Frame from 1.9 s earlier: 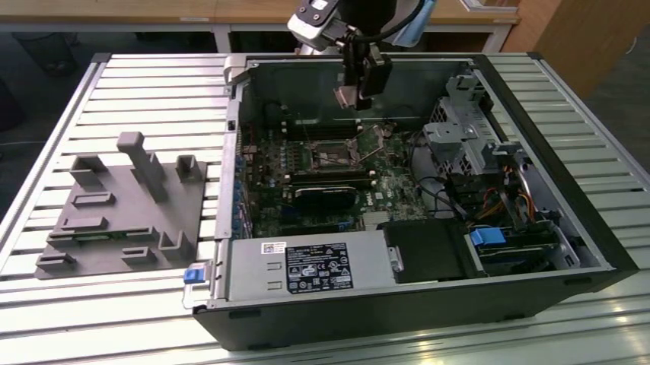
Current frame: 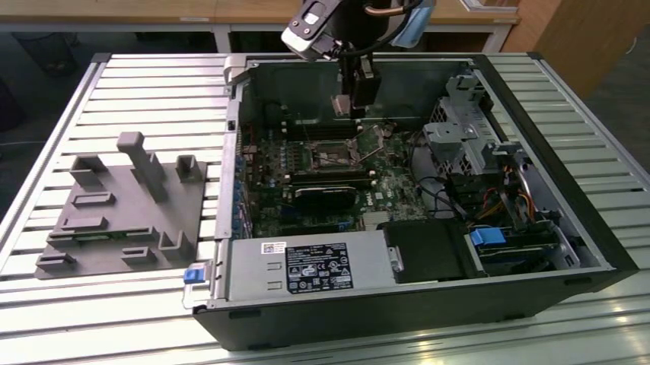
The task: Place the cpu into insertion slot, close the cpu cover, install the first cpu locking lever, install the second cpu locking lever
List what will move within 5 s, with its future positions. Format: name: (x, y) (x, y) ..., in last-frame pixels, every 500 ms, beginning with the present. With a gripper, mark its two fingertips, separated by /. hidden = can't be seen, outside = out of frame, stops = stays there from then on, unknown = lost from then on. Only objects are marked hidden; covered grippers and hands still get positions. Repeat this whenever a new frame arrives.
silver cpu chip: (346, 104) (346, 106) (345, 107) (345, 108) (345, 112) (344, 115) (344, 118) (344, 121) (343, 125) (343, 129) (343, 131)
gripper: (355, 129)/(348, 109) (354, 130)/(348, 110) (354, 132)/(348, 112) (354, 133)/(347, 113) (353, 135)/(347, 115) (353, 138)/(347, 118) (353, 140)/(347, 120) (352, 144)/(346, 124) (351, 148)/(346, 128) (350, 151)/(345, 131) (349, 153)/(344, 133)

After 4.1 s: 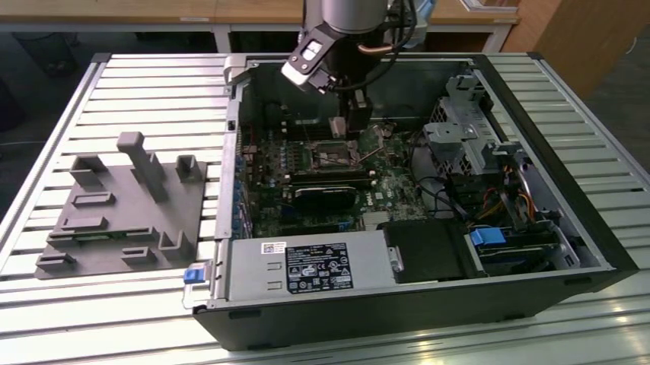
silver cpu chip: (343, 126) (343, 129) (342, 131) (342, 134) (342, 135) (342, 137) (342, 138) (341, 140) stops
gripper: (351, 148)/(346, 129) (350, 151)/(345, 131) (349, 153)/(344, 134) (349, 155)/(344, 136) (348, 157)/(344, 137) (348, 158)/(343, 139) (348, 159)/(343, 140) (348, 160)/(343, 141) stops

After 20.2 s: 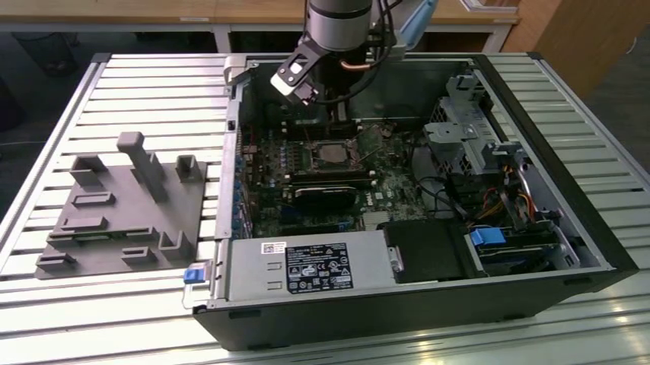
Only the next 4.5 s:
gripper: (335, 143)/(335, 143) (340, 144)/(340, 143) (341, 141)/(341, 140) (342, 139)/(341, 139) (345, 139)/(345, 138) (349, 139)/(349, 138) (350, 139)/(350, 138) (356, 139)/(356, 138) (361, 139)/(360, 138) (363, 139)/(363, 138)

